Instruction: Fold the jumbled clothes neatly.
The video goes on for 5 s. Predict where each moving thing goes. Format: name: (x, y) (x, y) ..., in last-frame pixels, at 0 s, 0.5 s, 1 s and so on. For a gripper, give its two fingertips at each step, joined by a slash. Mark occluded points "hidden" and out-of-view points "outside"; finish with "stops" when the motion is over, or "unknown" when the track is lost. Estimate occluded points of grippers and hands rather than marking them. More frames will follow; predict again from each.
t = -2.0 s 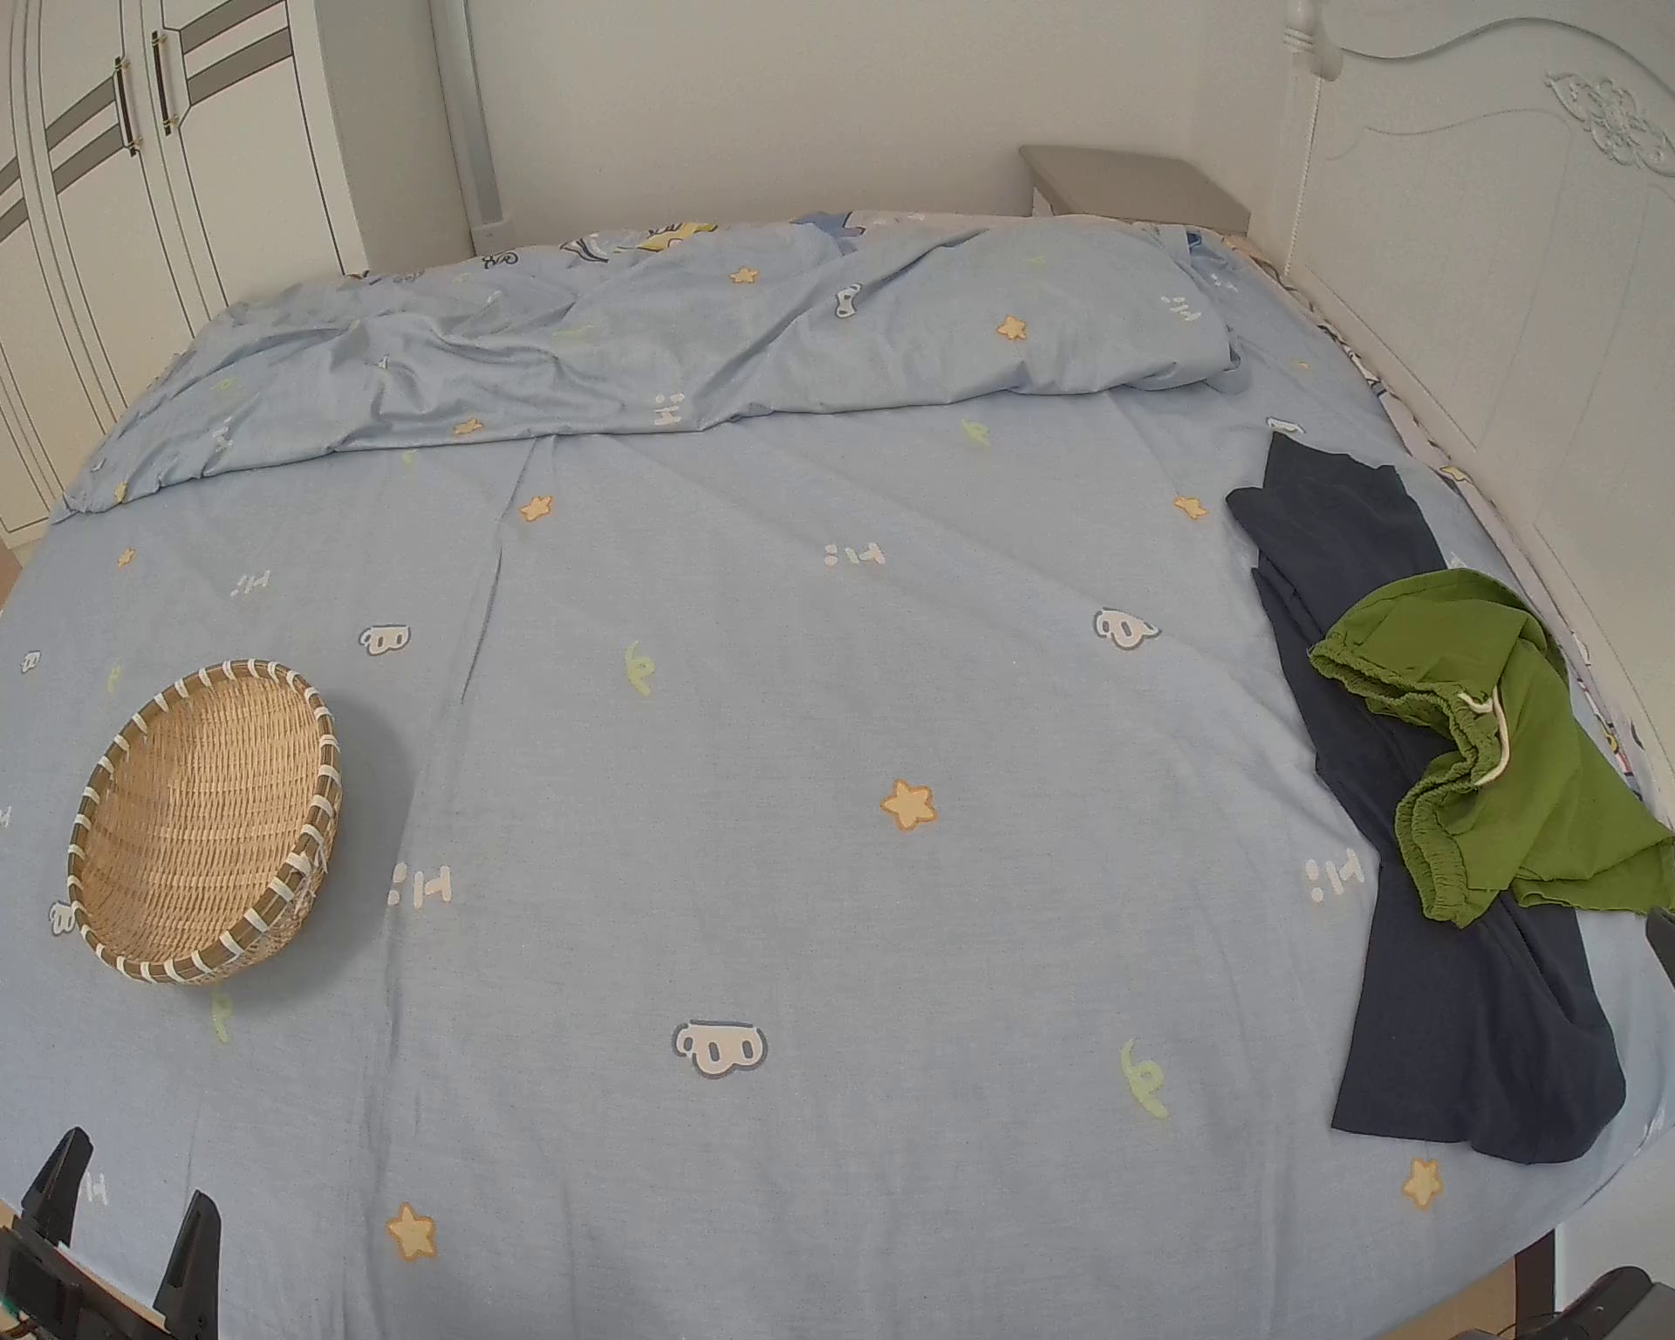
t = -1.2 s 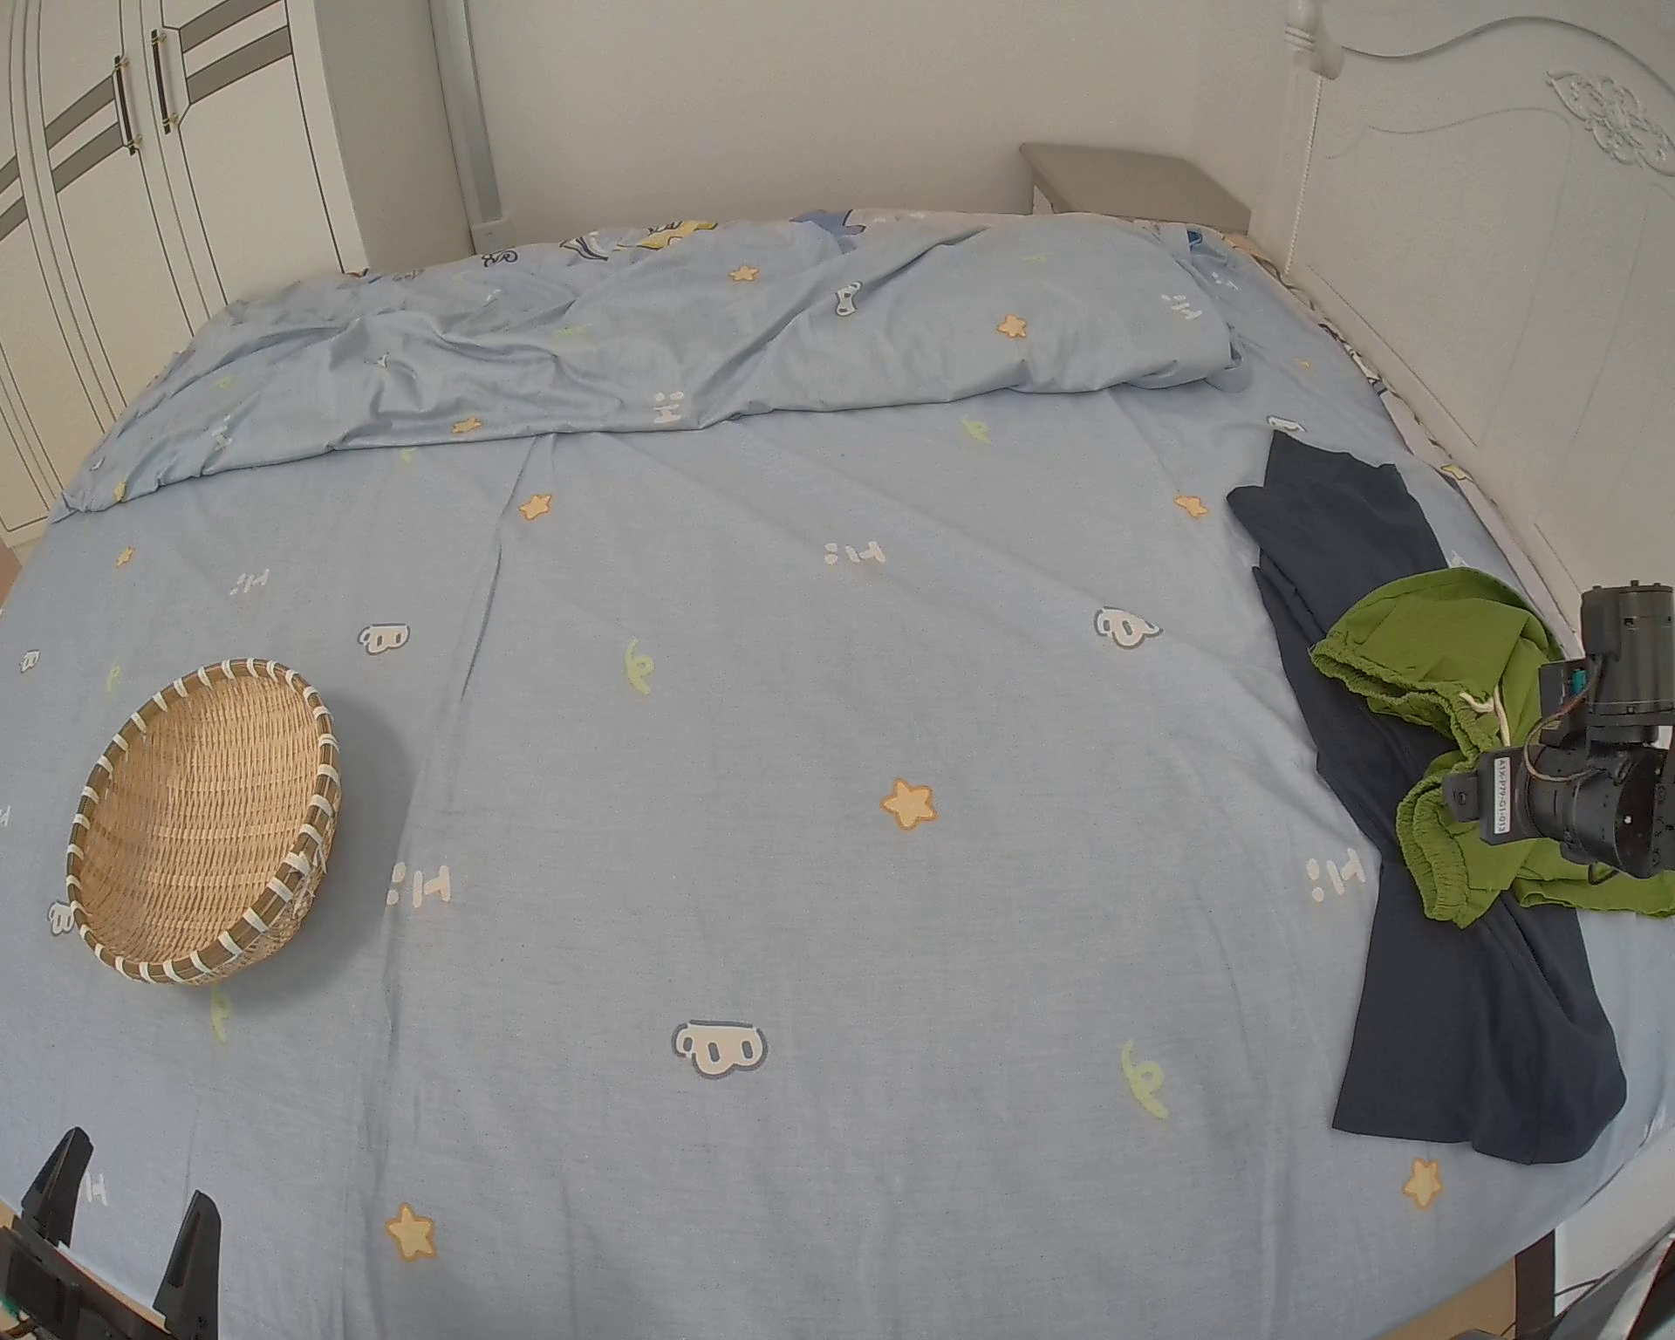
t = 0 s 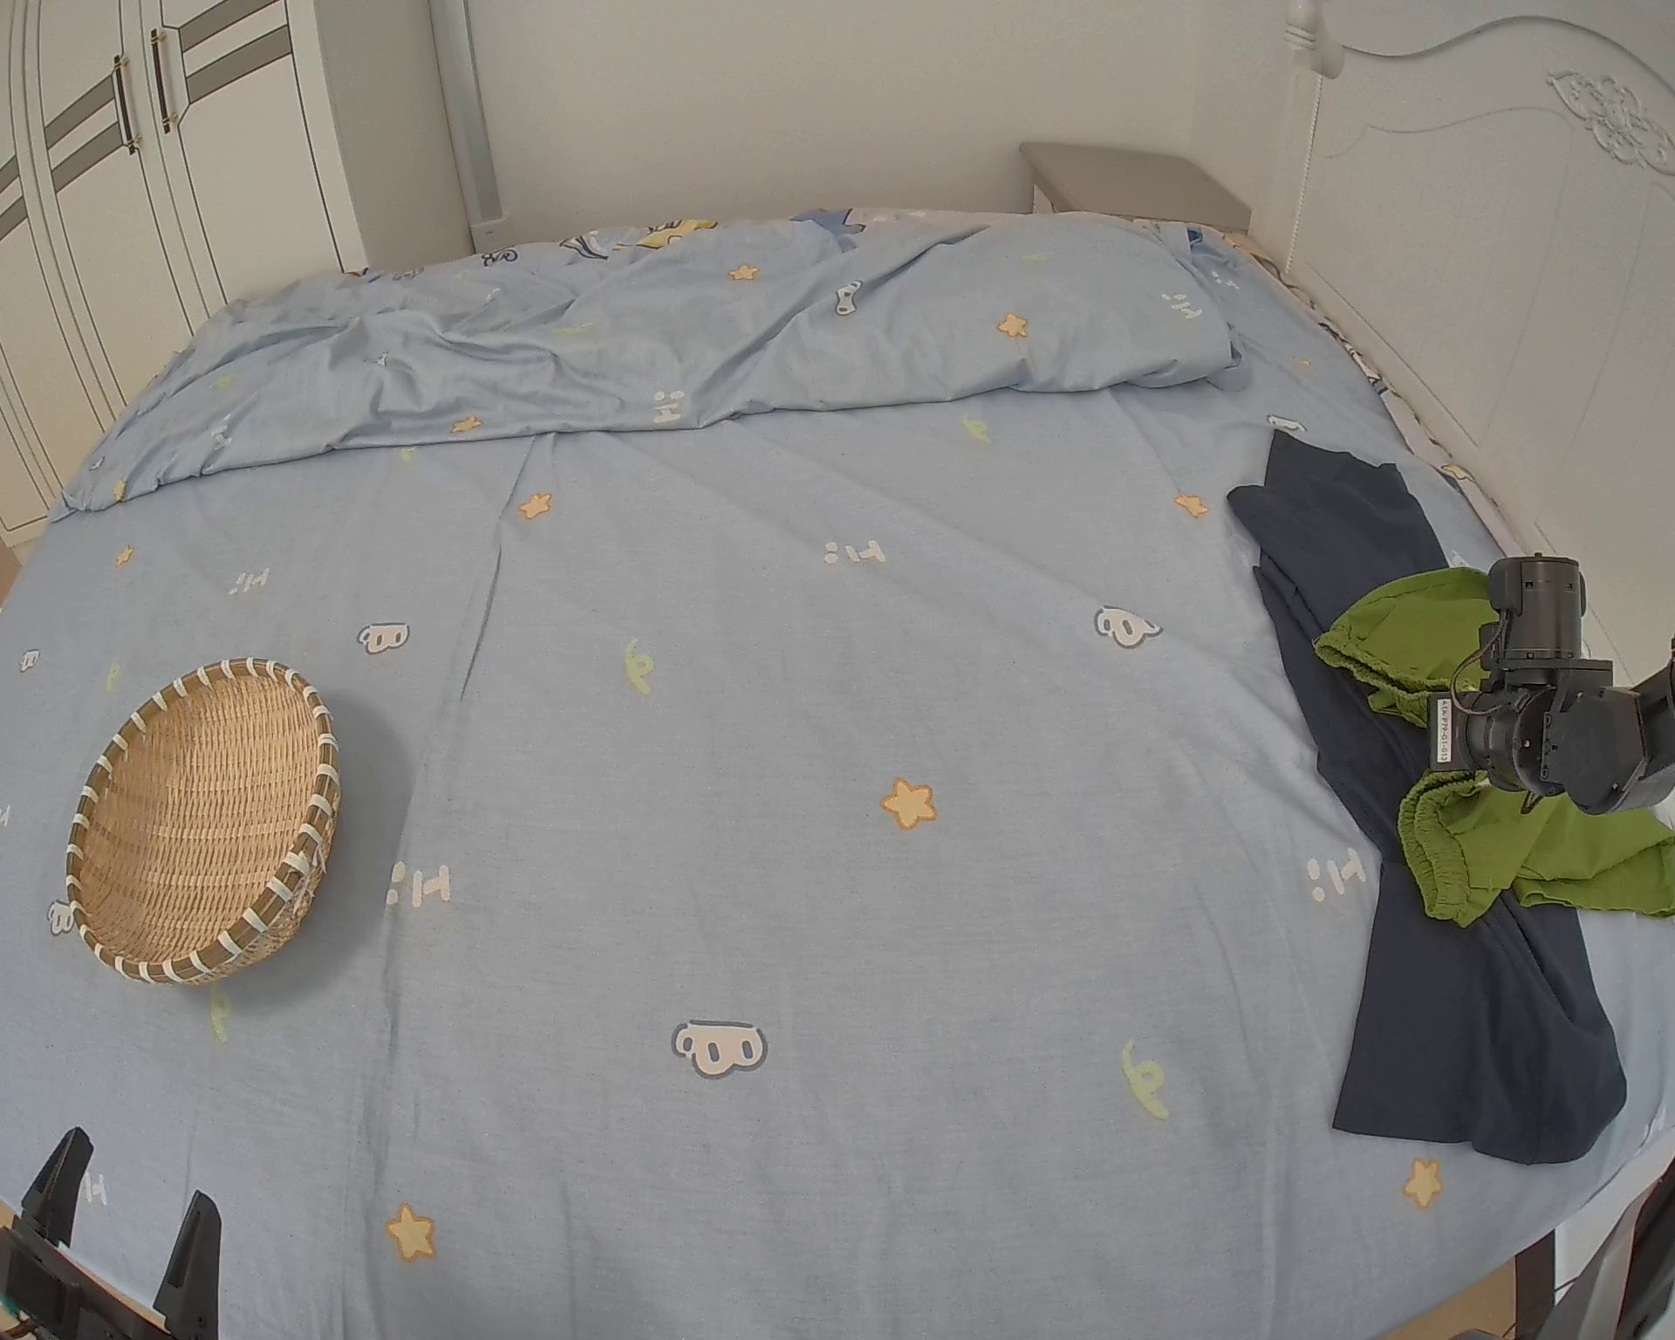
green drawstring shorts: (1500, 749) (1502, 743) (1462, 740) (1311, 743) (1073, 774) (946, 830) (939, 882) stops
robot's left gripper: (77, 1124)/(195, 1190) (77, 1124)/(195, 1190) (77, 1124)/(195, 1190) (77, 1124)/(195, 1190) (77, 1124)/(195, 1190) (77, 1124)/(195, 1190) (79, 1124)/(197, 1192) (18, 1064)/(109, 1158) (199, 953)/(245, 994) (468, 1005)/(533, 1004) (568, 1117)/(636, 1113)
robot's right gripper: (1456, 723)/(1466, 722) (1444, 688)/(1455, 687) (1376, 607)/(1386, 614) (1245, 556)/(1258, 566) (939, 471)/(955, 485) (672, 591)/(697, 604) (555, 709)/(735, 758) (776, 632)/(933, 707) (1079, 620)/(1188, 711) (1203, 658)/(1288, 742) (1245, 678)/(1322, 760)

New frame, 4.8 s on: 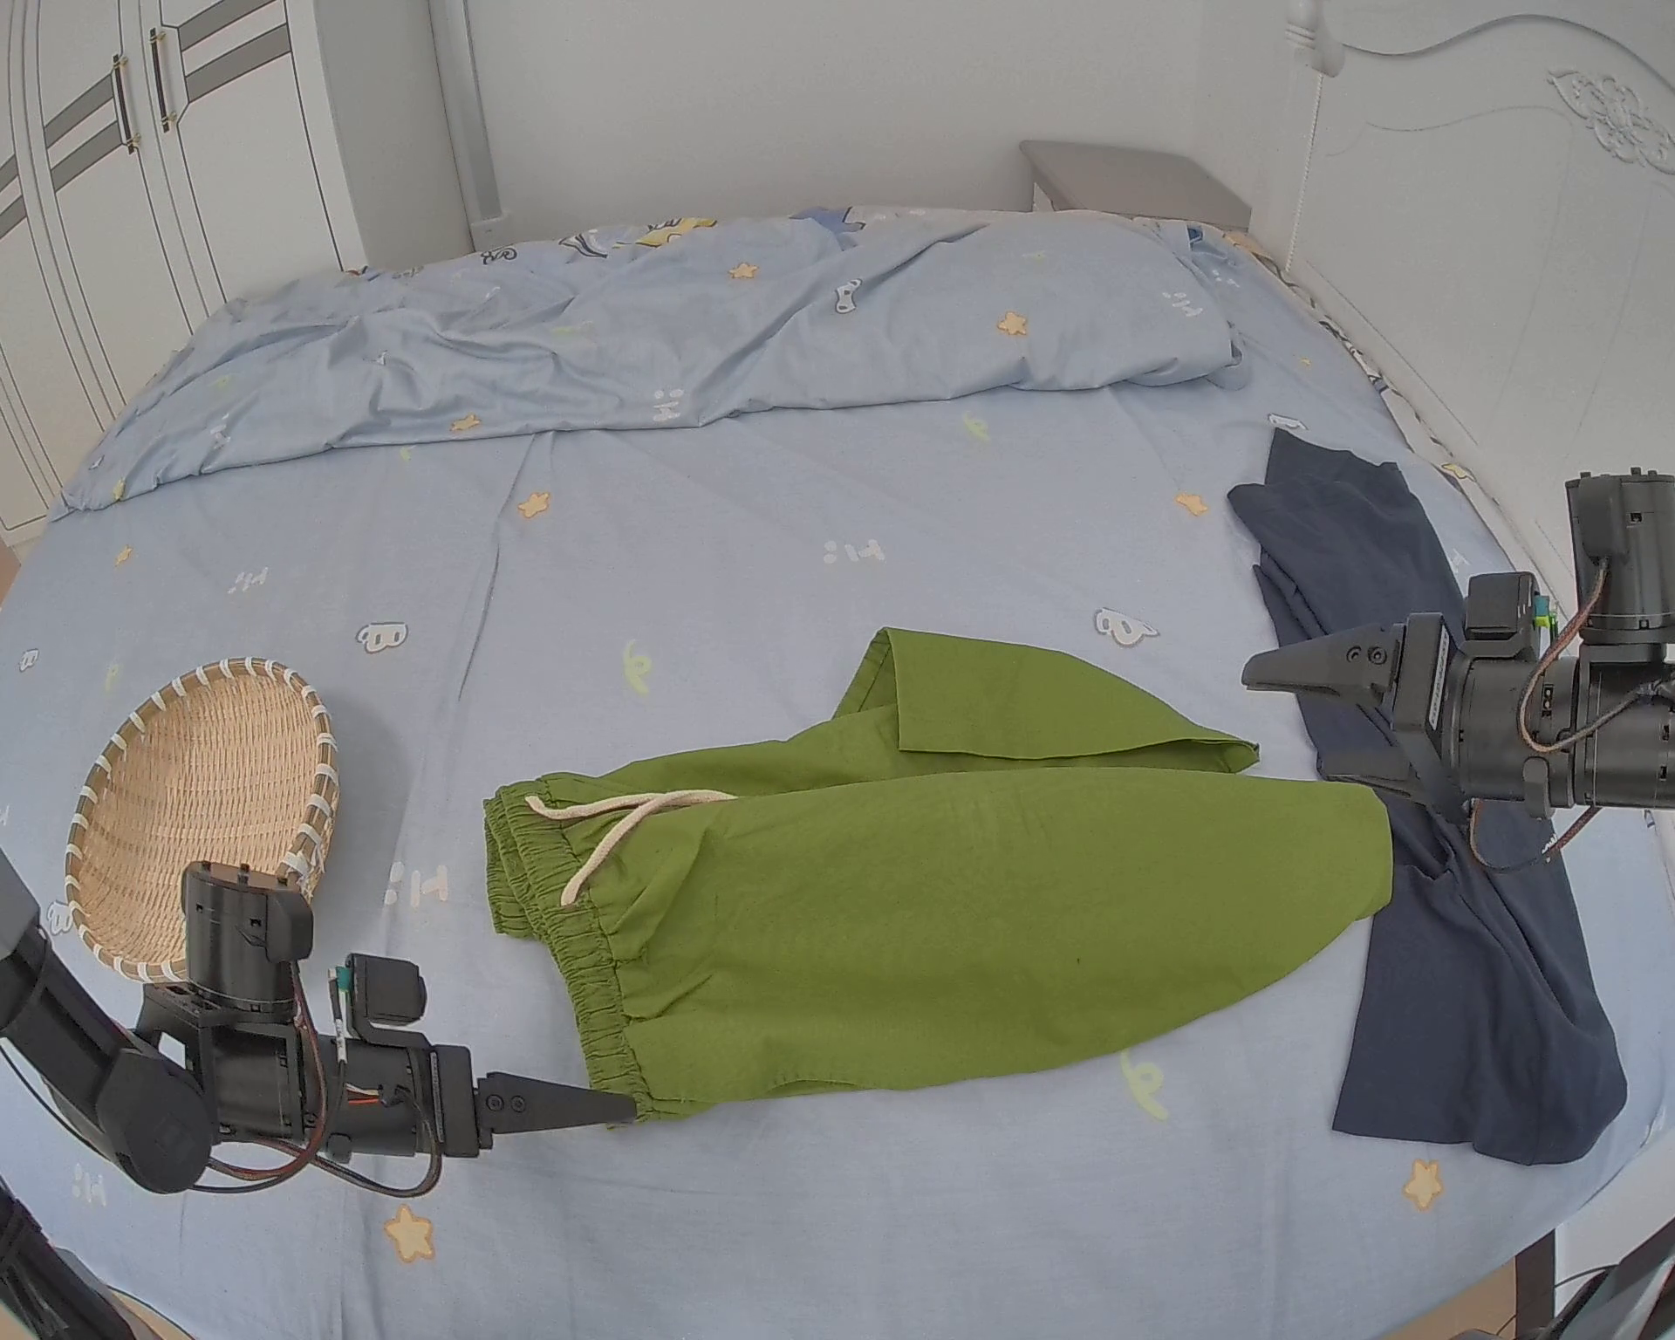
green drawstring shorts: (942, 892) (942, 892) (942, 892) (929, 912) (916, 932) (900, 953) (895, 956) (892, 958) (892, 958) (890, 971) (885, 993)
robot's left gripper: (553, 1095)/(618, 1094) (591, 1094)/(657, 1086) (614, 1092)/(680, 1081) (638, 1080)/(644, 1079) (532, 1116)/(537, 1112) (467, 1115)/(472, 1110) (455, 1101)/(460, 1097) (455, 1095)/(460, 1091) (456, 1092)/(461, 1088) (456, 1093)/(461, 1089) (434, 1122)/(439, 1117)
robot's right gripper: (1239, 676)/(1318, 757) (1246, 678)/(1323, 760) (1247, 676)/(1325, 758) (1247, 678)/(1325, 759) (1239, 729)/(1320, 799) (1271, 975)/(1355, 994) (1309, 1100)/(1375, 1074) (1259, 1104)/(1321, 1063) (1215, 1170)/(1266, 1129) (1234, 1150)/(1238, 1147) (1245, 1193)/(1249, 1190)

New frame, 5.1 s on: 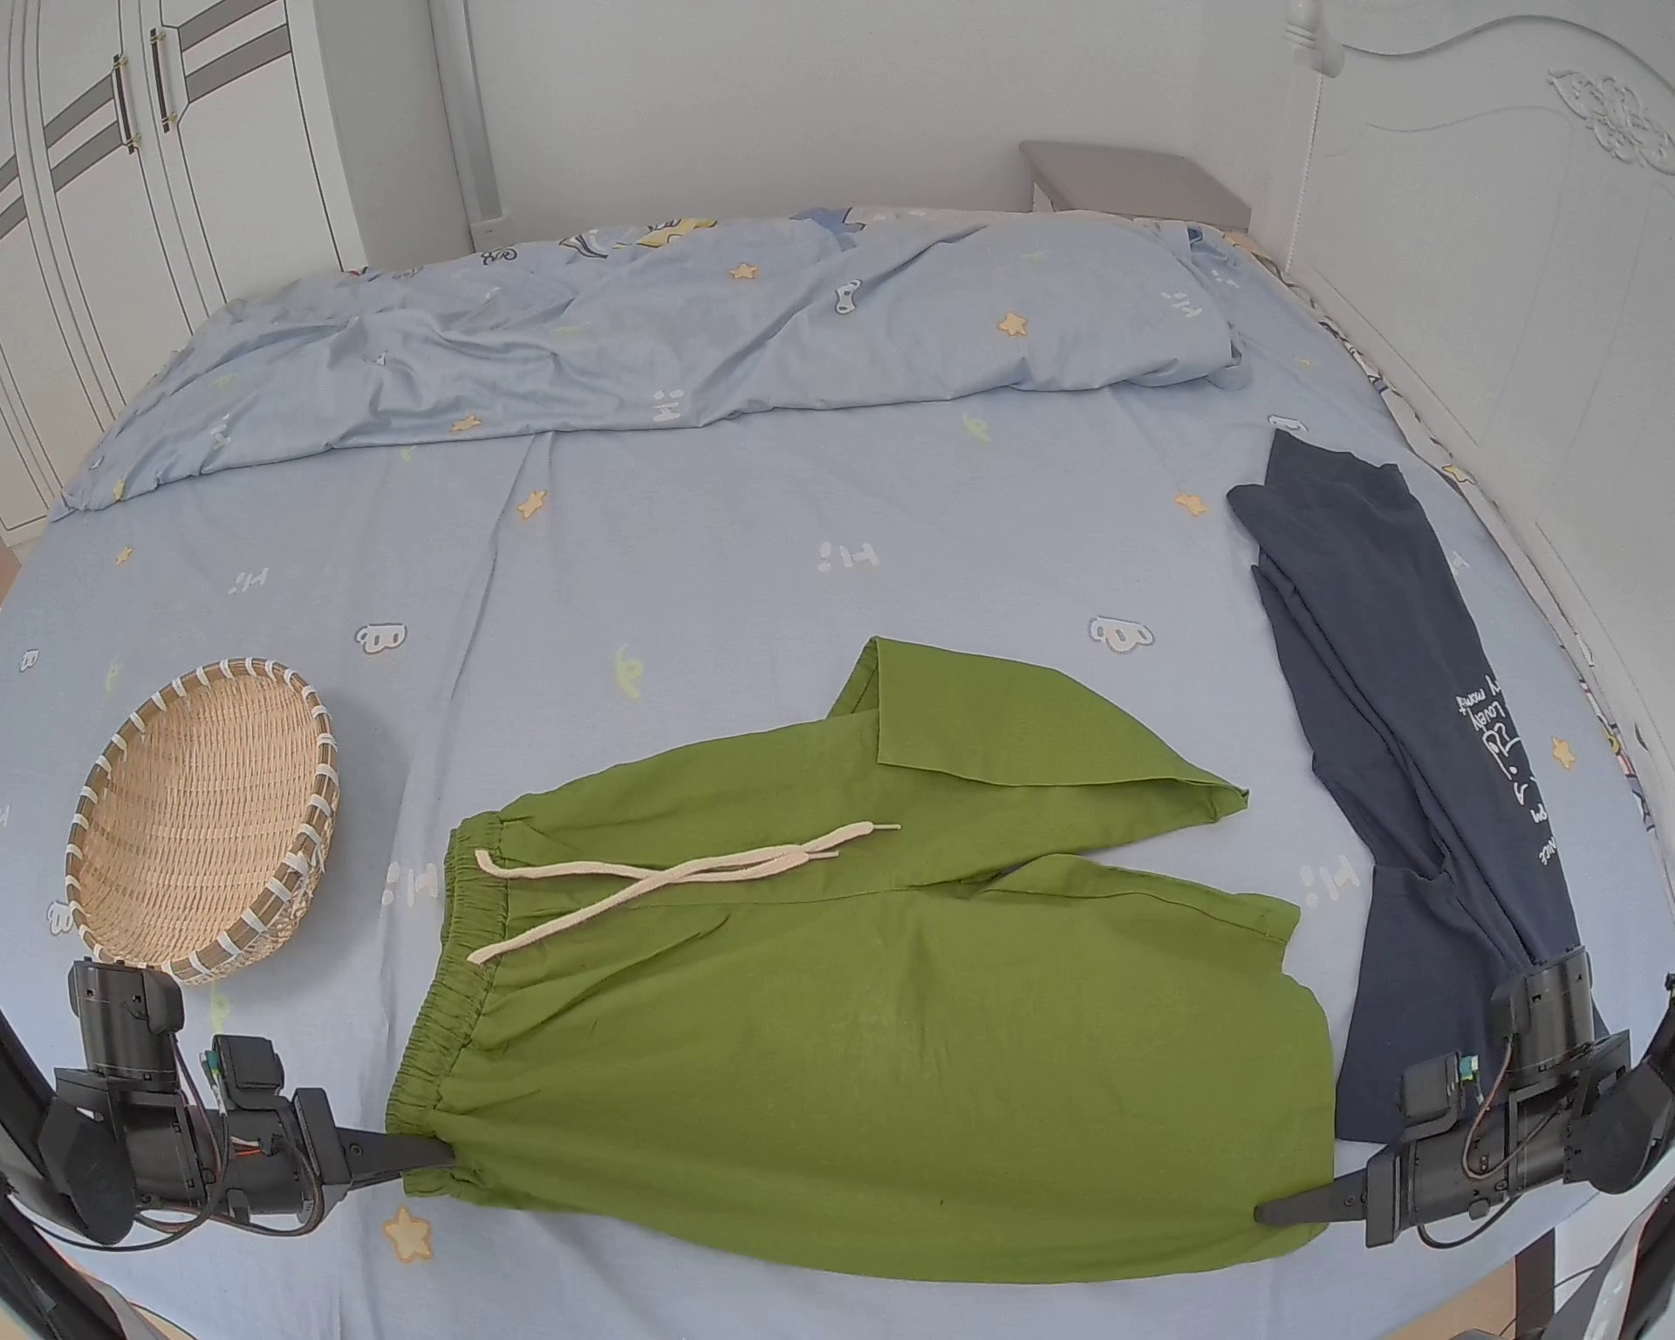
green drawstring shorts: (885, 997) (875, 1031) (867, 1051) (861, 1059) (863, 1056) (864, 1055) (864, 1055) (864, 1055) (864, 1055) (872, 1063) (903, 1078)
robot's left gripper: (430, 1142)/(435, 1138) (409, 1220)/(415, 1218) (391, 1265)/(399, 1265) (390, 1278)/(406, 1277) (370, 1282)/(437, 1275) (320, 1164)/(369, 1107) (329, 968)/(370, 856) (392, 939)/(440, 832) (453, 916)/(463, 897) (469, 988)/(476, 983) (582, 1176)/(590, 1179)
robot's right gripper: (1253, 1213)/(1257, 1211) (1267, 1258)/(1271, 1255) (1259, 1276)/(1264, 1273) (1252, 1275)/(1260, 1270) (1227, 1279)/(1288, 1240) (1285, 1156)/(1350, 1106) (1270, 958)/(1344, 897) (1240, 895)/(1316, 832) (1236, 901)/(1313, 839) stops

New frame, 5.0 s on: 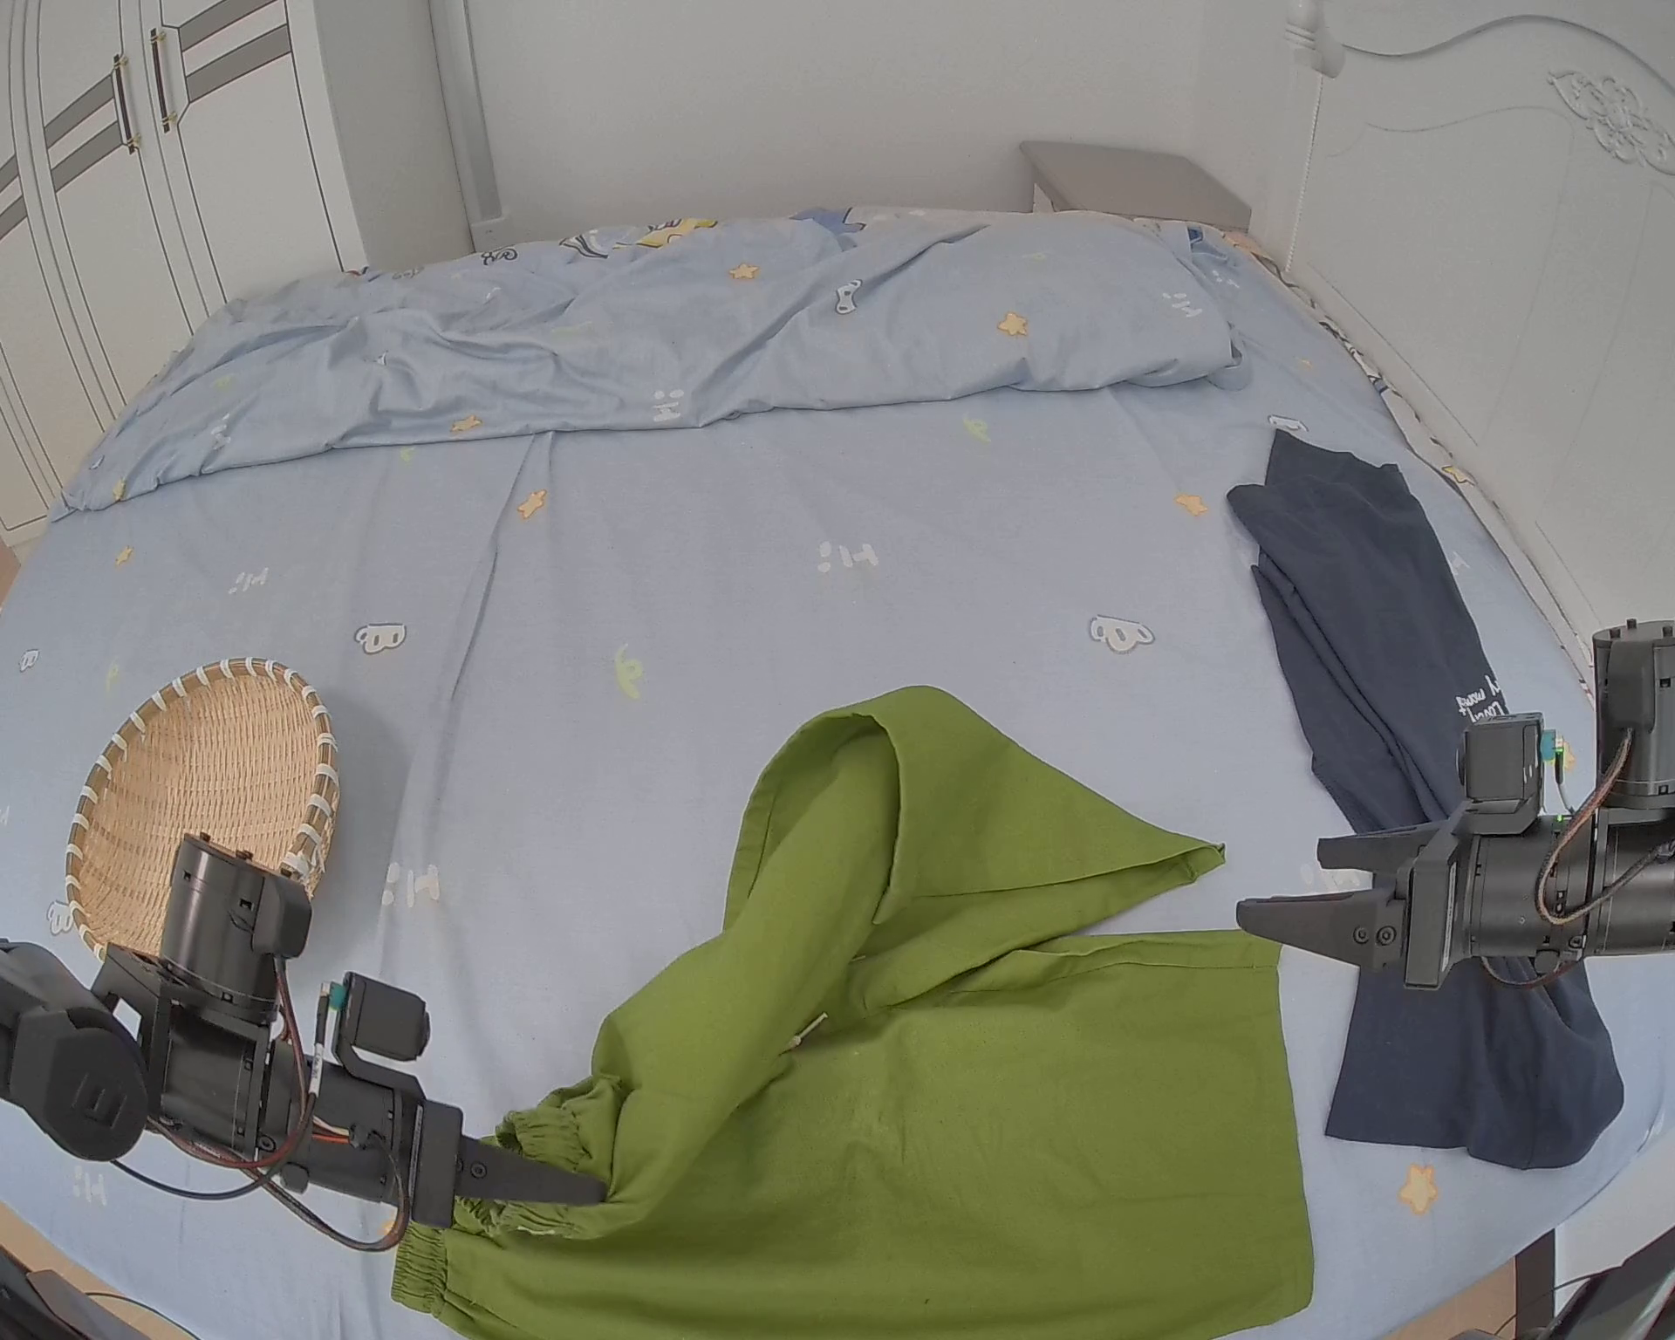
green drawstring shorts: (903, 1078) (919, 1102) (929, 1141) (925, 1150) (924, 1152) (924, 1152) (924, 1152) (924, 1152) (924, 1152) (878, 1114) (824, 1040)
robot's left gripper: (582, 1176)/(590, 1179) (597, 1266)/(675, 1312) (592, 1314)/outside (497, 1309)/outside (495, 1291)/(591, 1334) (436, 1189)/(529, 1203) (468, 1189)/(563, 1189) (487, 1217)/(584, 1217) (534, 1219)/(544, 1219) (522, 1000)/(532, 997) (448, 719)/(457, 714)

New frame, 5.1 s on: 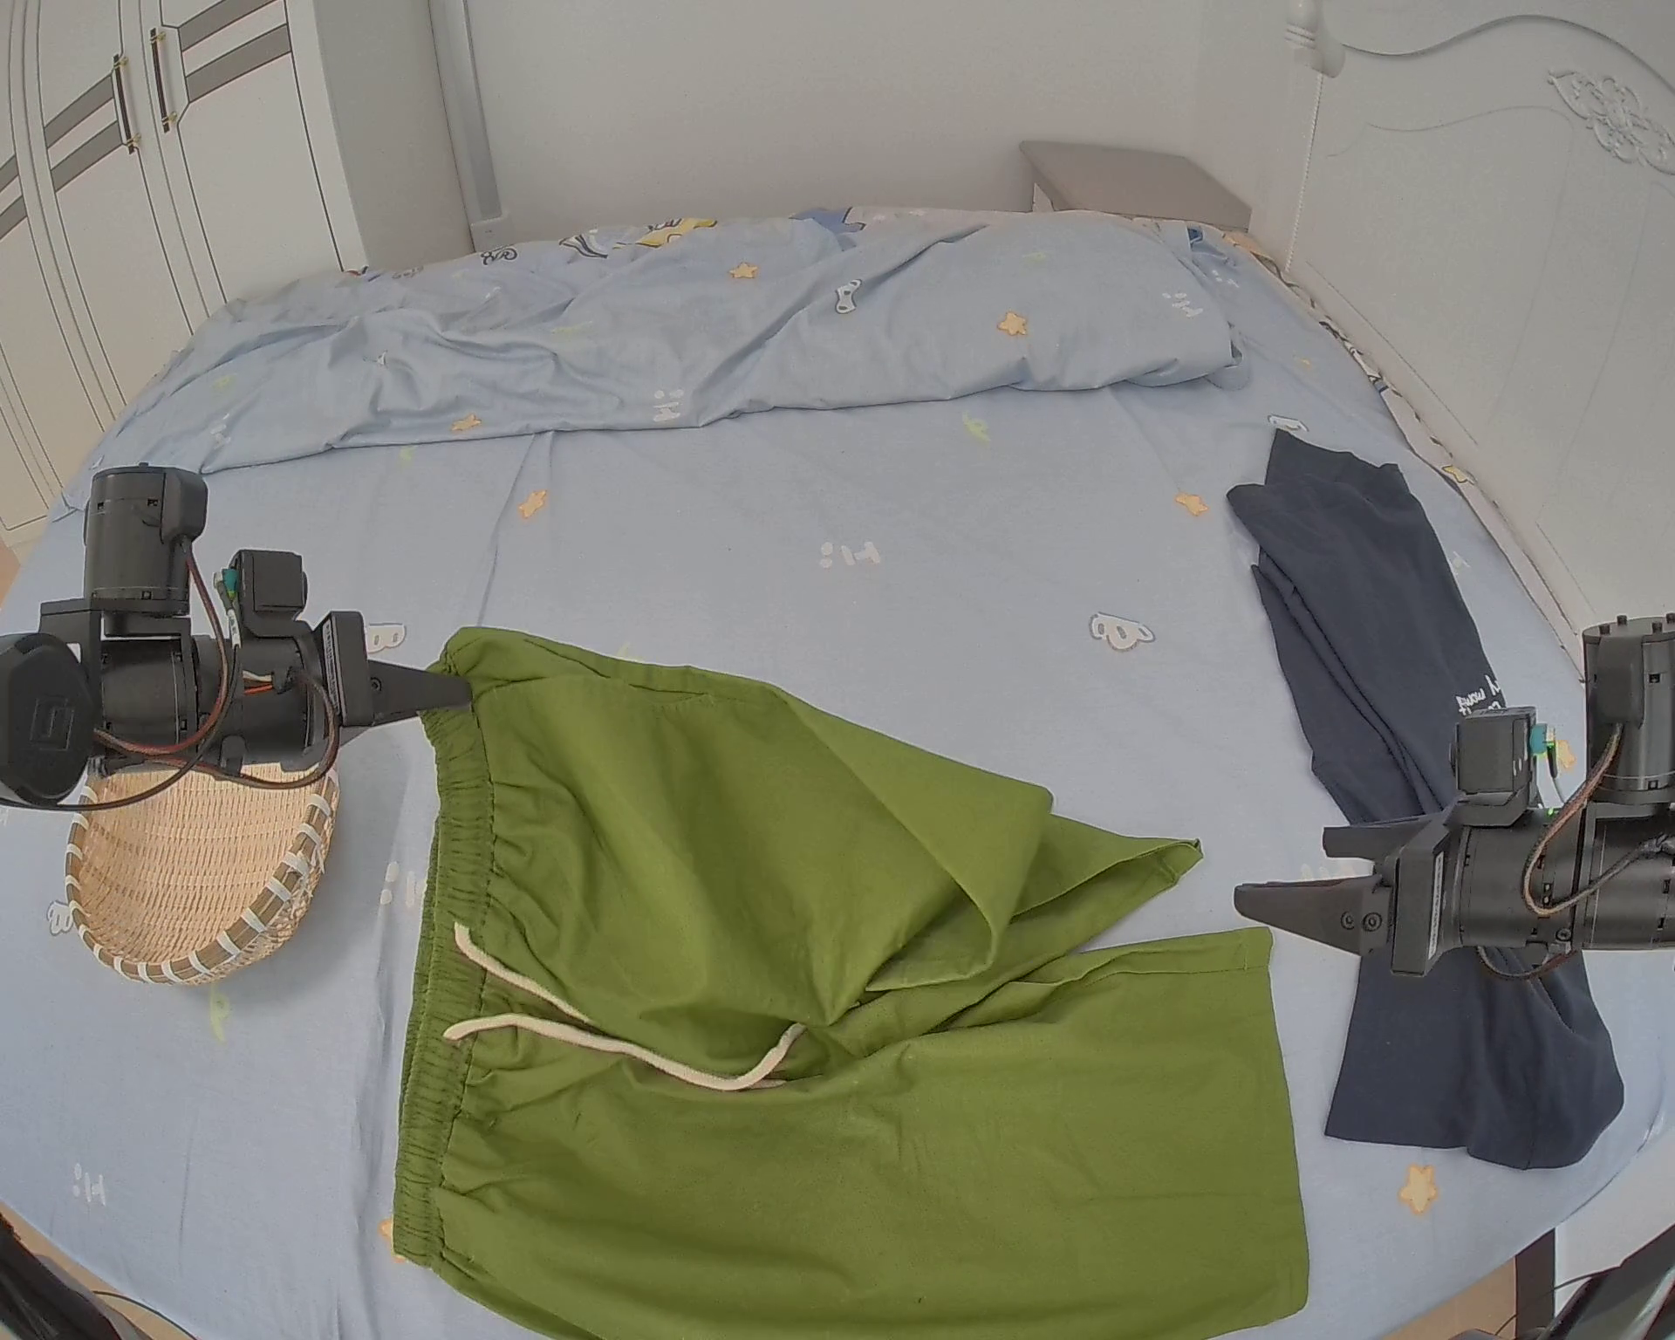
green drawstring shorts: (814, 1023) (829, 1027) (835, 1029) (837, 1031) (837, 1031) (837, 1031) (837, 1031) (837, 1031) (838, 1030) (840, 1025) (845, 979)
robot's left gripper: (448, 685)/(457, 680) (408, 699)/(416, 693) (410, 720)/(418, 715) (410, 730)/(418, 725) (411, 731)/(419, 726) (415, 733)/(423, 728) (418, 737)/(426, 732) (421, 739)/(429, 734) (421, 739)/(429, 734) (419, 734)/(427, 729) (416, 699)/(424, 693)
robot's right gripper: (1232, 897)/(1317, 840) (1199, 922)/(1293, 856) (990, 882)/(1115, 807) (803, 921)/(938, 844) (774, 900)/(913, 839) (774, 893)/(913, 841) (794, 889)/(933, 841) (812, 882)/(952, 839) (863, 870)/(872, 867) (895, 820)/(903, 818) (1101, 623)/(1108, 623)

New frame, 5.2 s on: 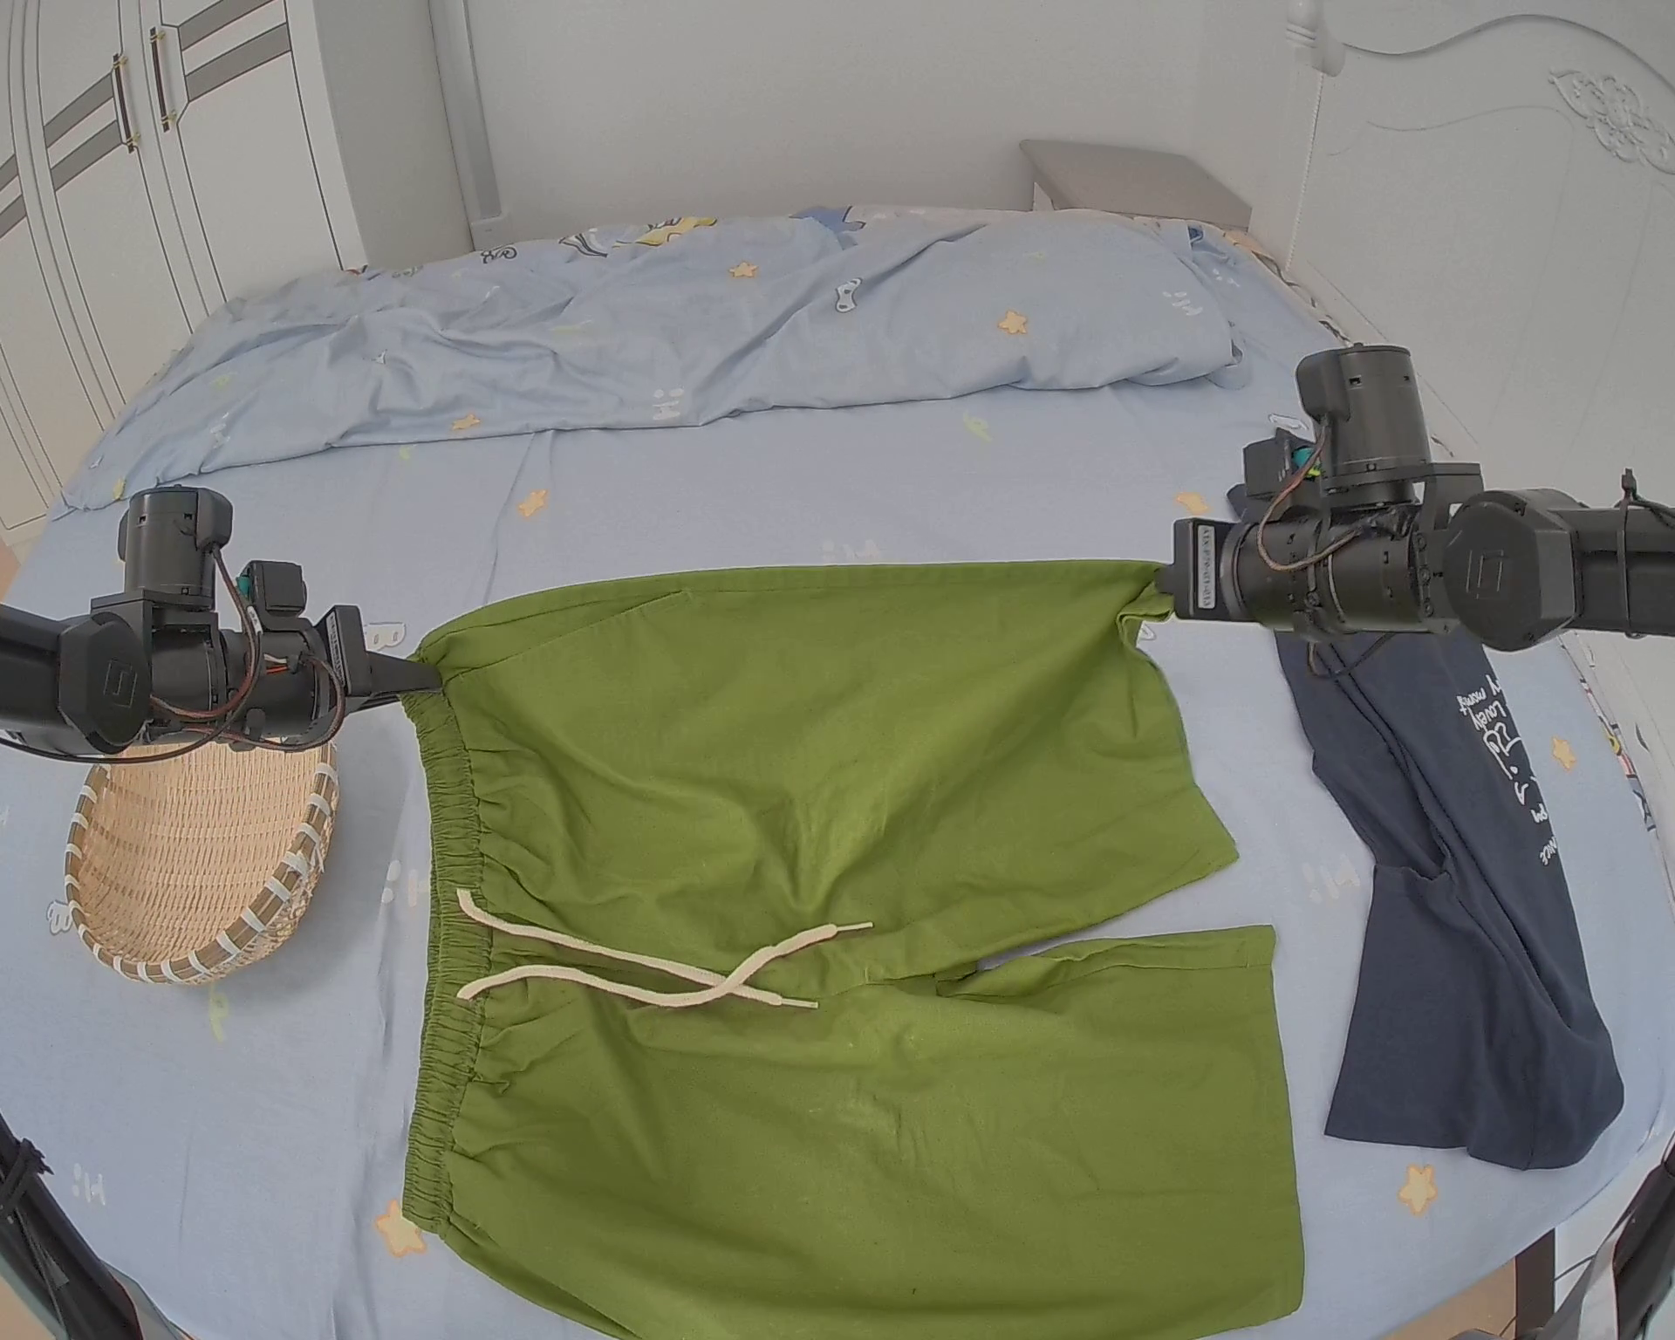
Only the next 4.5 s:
robot's left gripper: (418, 676)/(426, 670) (434, 641)/(441, 636) (436, 641)/(443, 636) (462, 659)/(469, 654) (435, 673)/(492, 638) (403, 691)/(478, 642) (374, 976)/(450, 925) (397, 1169)/(464, 1138) (418, 1162)/(486, 1141) (411, 1137)/(476, 1115)
robot's right gripper: (1155, 579)/(1161, 579) (1194, 545)/(1200, 545) (1180, 562)/(1191, 562) (1117, 596)/(1214, 592) (1154, 636)/(1247, 641) (1201, 664)/(1294, 677) (1251, 770)/(1343, 780) (1287, 854)/(1375, 854) (1301, 840)/(1388, 840) (1307, 830)/(1393, 832)

